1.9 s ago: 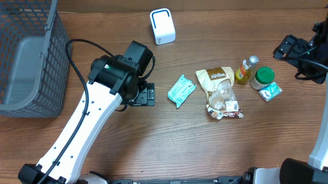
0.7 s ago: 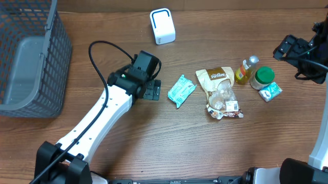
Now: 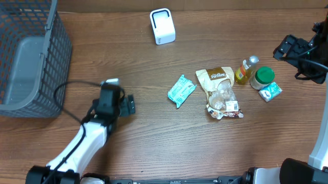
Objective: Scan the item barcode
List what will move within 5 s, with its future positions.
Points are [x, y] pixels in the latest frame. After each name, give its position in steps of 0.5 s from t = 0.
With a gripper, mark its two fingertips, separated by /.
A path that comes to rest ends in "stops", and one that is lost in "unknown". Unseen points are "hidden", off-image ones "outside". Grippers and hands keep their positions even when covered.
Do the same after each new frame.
robot's left gripper: [105, 104]/[129, 101] [99, 114]/[122, 109] [99, 118]/[121, 114] [97, 121]/[121, 119] [91, 113]/[117, 112] [86, 108]/[114, 108] stops

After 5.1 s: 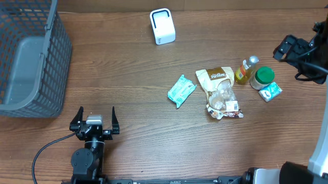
robot's right gripper: [274, 53]/[303, 68] [261, 55]/[295, 65] [252, 74]/[283, 80] [239, 100]/[266, 102] [237, 107]/[263, 109] [239, 113]/[266, 113] [236, 104]/[264, 101] [230, 103]/[259, 95] [228, 106]/[256, 100] [232, 104]/[260, 101] [232, 104]/[260, 101]

